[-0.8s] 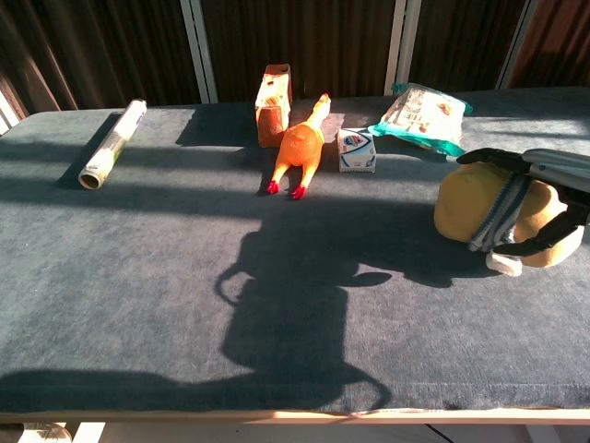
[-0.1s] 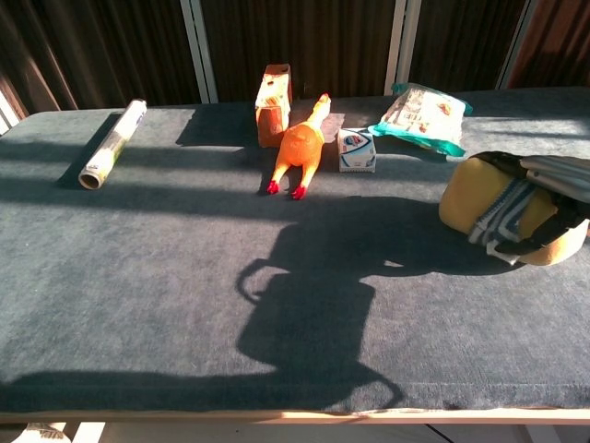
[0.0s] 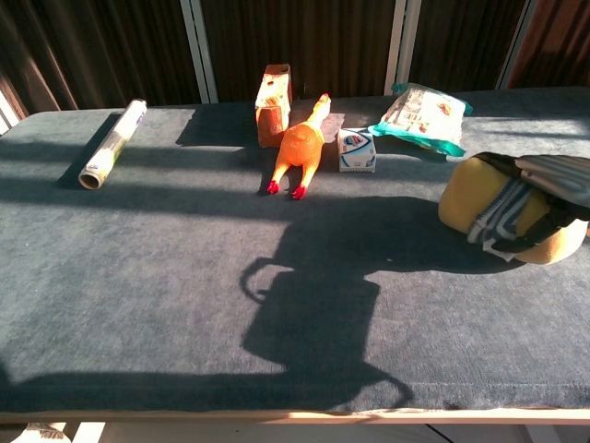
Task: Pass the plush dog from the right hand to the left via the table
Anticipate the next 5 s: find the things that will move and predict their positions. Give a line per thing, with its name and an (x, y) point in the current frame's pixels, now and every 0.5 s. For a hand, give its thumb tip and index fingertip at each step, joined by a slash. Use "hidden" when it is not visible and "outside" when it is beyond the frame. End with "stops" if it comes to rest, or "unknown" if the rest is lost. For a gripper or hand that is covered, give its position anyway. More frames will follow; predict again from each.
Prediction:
yellow plush dog with striped scarf: (512, 211) (403, 218) (319, 235) (298, 251) (307, 250) (308, 255) (308, 255) (308, 255) (308, 255) (303, 257) (214, 222)
right robot hand: (492, 246)/(470, 159) (359, 223)/(353, 165) (263, 226)/(259, 174) (254, 233)/(237, 147) (382, 210)/(353, 91) (538, 216)/(498, 86) outside outside outside outside outside
left robot hand: outside outside outside outside outside outside (59, 324)/(135, 209) (172, 319)/(242, 219) (254, 306)/(309, 207) (265, 297)/(302, 219) (182, 258)/(213, 184)

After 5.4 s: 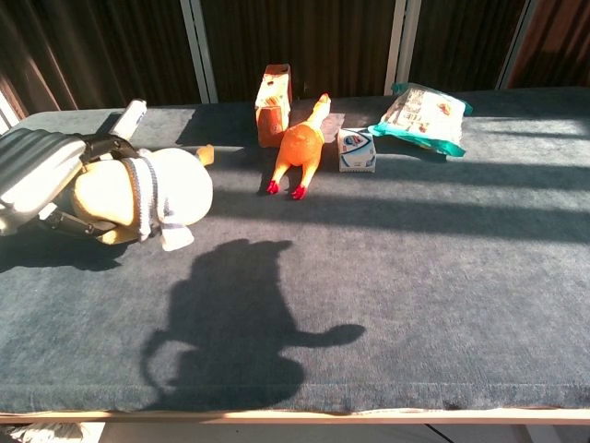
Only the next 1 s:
yellow plush dog with striped scarf: (143, 195) (85, 237) (88, 238)
left robot hand: (115, 226)/(141, 157) (58, 272)/(88, 194) (43, 275)/(73, 170)

